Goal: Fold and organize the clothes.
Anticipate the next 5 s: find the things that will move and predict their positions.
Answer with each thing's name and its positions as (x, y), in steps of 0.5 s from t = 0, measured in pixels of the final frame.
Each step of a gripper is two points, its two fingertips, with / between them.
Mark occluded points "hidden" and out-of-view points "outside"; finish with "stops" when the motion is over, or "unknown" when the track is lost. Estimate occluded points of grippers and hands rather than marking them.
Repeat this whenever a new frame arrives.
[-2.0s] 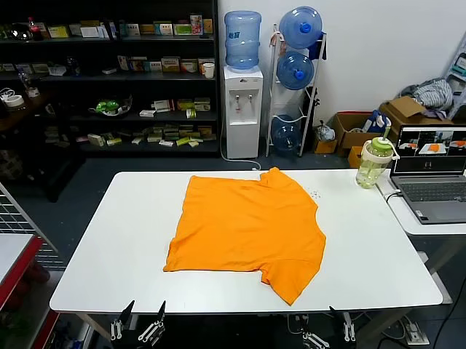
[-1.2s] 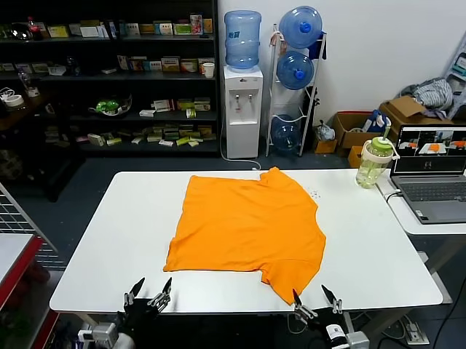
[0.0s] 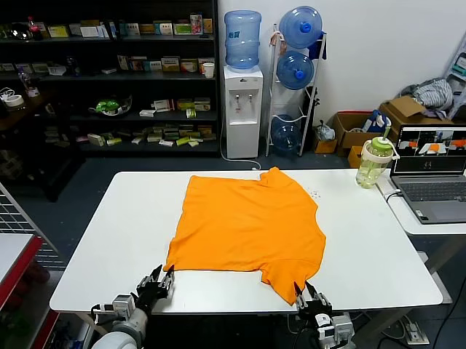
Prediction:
orange T-shirt: (247, 230) (247, 230) (247, 245) (248, 256) (248, 238) (247, 234) (247, 235) (247, 235) (247, 235) (247, 235) (248, 241)
robot's left gripper: (161, 265)/(173, 265) (166, 266)/(167, 266) (159, 283)/(161, 283) (157, 297)/(159, 297) (163, 255)/(164, 255) (166, 240)/(168, 240) (157, 244)/(173, 244) (155, 265)/(181, 264) (160, 266)/(183, 265) (170, 264)/(178, 264) (166, 265)/(167, 265)
robot's right gripper: (305, 283)/(297, 284) (304, 283)/(302, 283) (318, 306)/(316, 306) (320, 291)/(317, 291) (318, 247)/(316, 247) (312, 237)/(306, 236) (327, 246)/(304, 247) (333, 261)/(307, 262) (329, 266)/(307, 266) (323, 267)/(316, 267) (329, 268)/(326, 268)

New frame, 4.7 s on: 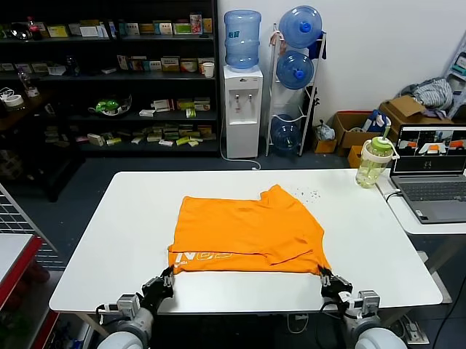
orange T-shirt: (247, 235) (249, 245) (251, 254) (253, 262) stops
robot's left gripper: (170, 264)/(173, 264) (162, 270)/(163, 270) (162, 294)/(164, 294) (152, 282)/(171, 281) (157, 234)/(182, 231) (161, 218)/(183, 215) (159, 222)/(181, 219) (169, 224)/(191, 222) (177, 224)/(191, 223) (186, 224)/(187, 224) (179, 221)/(180, 221)
robot's right gripper: (323, 266)/(321, 266) (334, 275)/(331, 275) (345, 293)/(341, 293) (359, 282)/(336, 281) (340, 224)/(314, 221) (308, 205)/(285, 203) (300, 209)/(279, 208) (296, 212)/(277, 211) (288, 213)/(282, 213) (284, 206)/(282, 206) (292, 209)/(290, 209)

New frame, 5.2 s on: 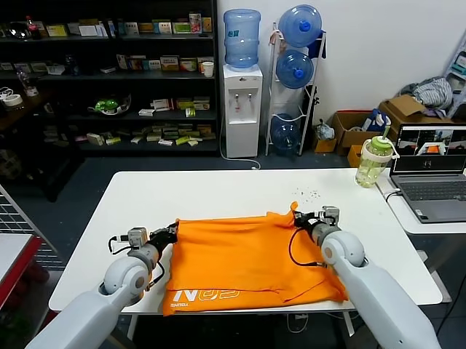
orange T-shirt: (253, 264) (253, 273) (256, 278) (256, 279) (256, 279) (256, 279) (256, 279) (256, 279) (253, 279) (233, 274) (180, 268)
robot's left gripper: (177, 222)/(178, 222) (181, 239)/(182, 239) (181, 251)/(182, 251) (177, 255)/(181, 255) (166, 268)/(186, 268) (167, 273)/(193, 272) (171, 272)/(191, 272) (177, 274)/(186, 274) (179, 273)/(181, 273) (164, 262)/(166, 262) (110, 251)/(112, 251)
robot's right gripper: (298, 216)/(296, 216) (312, 235)/(310, 235) (313, 247)/(311, 247) (318, 253)/(310, 253) (332, 253)/(307, 254) (336, 256)/(308, 256) (335, 257)/(308, 257) (334, 257)/(307, 257) (331, 255)/(304, 255) (326, 250)/(299, 249) (322, 245)/(295, 245)

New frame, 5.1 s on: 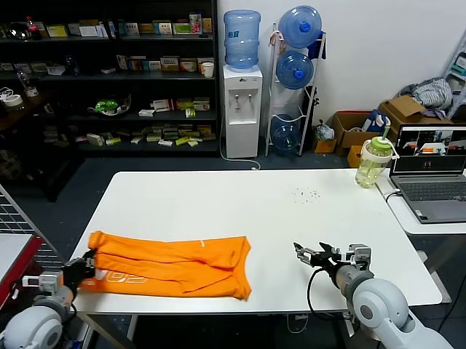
orange T-shirt: (167, 267) (154, 265) (159, 265) (170, 265) (181, 265) stops
robot's left gripper: (97, 248)/(100, 248) (75, 243)/(78, 244) (136, 245)/(139, 244) (180, 242)/(182, 242) (195, 243)/(198, 242) (180, 246)/(198, 242) (137, 251)/(161, 251) (132, 256)/(154, 258) (134, 257)/(155, 259) (140, 260)/(157, 262) (149, 263)/(154, 264)
robot's right gripper: (321, 245)/(295, 245) (322, 247)/(296, 247) (327, 253)/(300, 252) (329, 257)/(302, 255) stops

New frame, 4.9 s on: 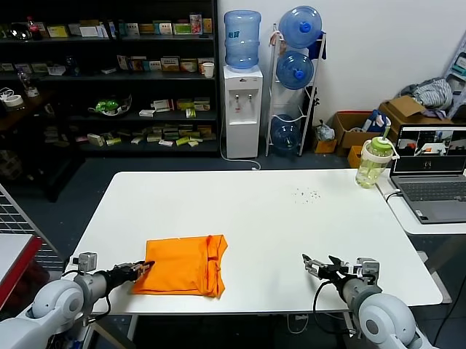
orange T-shirt: (181, 265) (181, 263) (165, 254) (124, 245) (97, 243) (118, 241) (168, 241) (208, 240) (226, 239) (235, 241) (237, 242)
robot's left gripper: (148, 263)/(155, 263) (154, 260)/(155, 260) (146, 236)/(147, 236) (103, 229)/(104, 229) (67, 223)/(68, 223) (91, 229)/(93, 229) (192, 233)/(194, 233) (238, 229)/(240, 229) (257, 228)/(259, 228) (247, 218)/(260, 215) (153, 217)/(175, 212)
robot's right gripper: (330, 258)/(303, 256) (329, 257)/(303, 255) (334, 244)/(307, 243) (344, 240)/(316, 240) (344, 239)/(317, 240) (345, 243)/(317, 243) (354, 255)/(325, 253) (357, 259)/(328, 256) (358, 259)/(329, 256) (360, 249)/(331, 248) (376, 238)/(347, 238)

